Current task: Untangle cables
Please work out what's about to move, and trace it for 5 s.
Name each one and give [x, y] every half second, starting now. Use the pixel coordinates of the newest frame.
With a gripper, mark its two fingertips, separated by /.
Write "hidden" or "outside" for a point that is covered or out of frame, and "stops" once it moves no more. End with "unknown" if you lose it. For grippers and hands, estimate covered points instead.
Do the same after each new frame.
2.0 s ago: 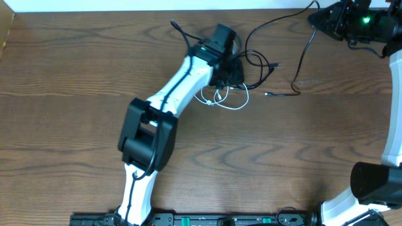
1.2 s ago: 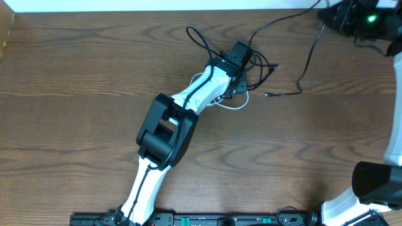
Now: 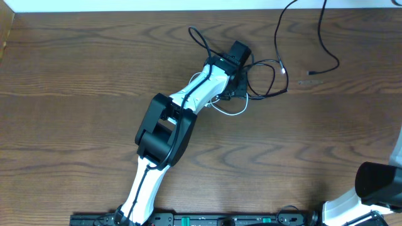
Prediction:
long black cable: [307, 34] [294, 38] [330, 45] [386, 45] [391, 41] [394, 38] hidden hidden [393, 36] stops
robot's left gripper: [231, 92]/[240, 92] [237, 96]/[249, 97] [211, 64]/[226, 64] [211, 65]/[226, 64] [209, 71]/[224, 71] [209, 72]/[224, 72] [209, 73]/[224, 72] [198, 78]/[213, 76] [184, 79]/[199, 76] [178, 78]/[194, 75] [177, 77]/[193, 75]
robot's right gripper: outside outside outside outside outside [397, 22]/outside [347, 12]/[377, 21] [283, 59]/[300, 62] [274, 72]/[292, 68] [276, 73]/[285, 70] [283, 79]/[283, 79]

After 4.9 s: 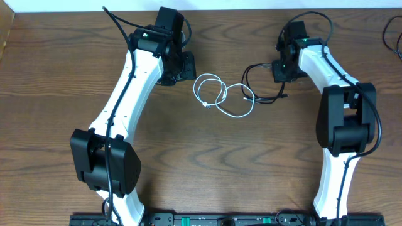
coiled black cable: [264, 84] [302, 63] [336, 99] [384, 126] [391, 132] [387, 135] [384, 137] hidden [384, 137] stops
white cable: [222, 95] [222, 95] [222, 95] [222, 95] [222, 95] [222, 95] [222, 95] [222, 95] [222, 95] [225, 95] [238, 92]
robot's left gripper: [177, 77]/[193, 75] [175, 78]/[191, 76] [174, 78]/[190, 75] [174, 78]/[190, 75] [174, 78]/[190, 75] [179, 76]/[195, 74] [158, 67]/[171, 60] [140, 70]/[152, 61] [134, 75]/[147, 66] stops
robot's right gripper: [283, 78]/[283, 78] [306, 49]/[306, 49] [373, 61]/[373, 61] outside outside [388, 72]/[400, 79] [295, 64]/[311, 66] [226, 87]/[242, 85] [212, 102]/[224, 103] [219, 104]/[224, 103] [242, 109]/[242, 109]

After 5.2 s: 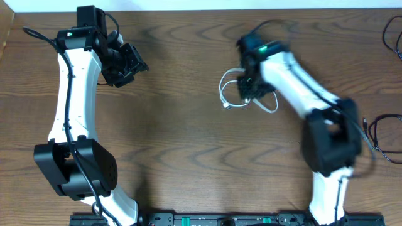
white cable: [246, 90] [319, 35] [373, 68] [357, 72] [356, 77] stops
robot's right gripper: [252, 93]/[252, 93] [365, 10]/[365, 10] [391, 24]/[391, 24] [372, 45]/[389, 54] [350, 46]/[380, 62] [313, 72]/[350, 75] [319, 85]/[361, 86] [321, 80]/[365, 79] [311, 111]/[351, 108] [301, 125]/[337, 122] [299, 127]/[334, 124]

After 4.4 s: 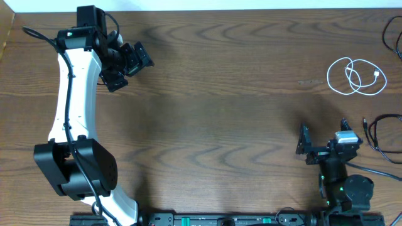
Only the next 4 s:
robot's left gripper: [128, 82]/[152, 64] [128, 82]/[152, 64] [128, 82]/[152, 64] [123, 83]/[148, 66] [114, 59]/[145, 52] [111, 103]/[147, 107] [115, 121]/[149, 124] [117, 126]/[151, 129] [116, 126]/[150, 129]

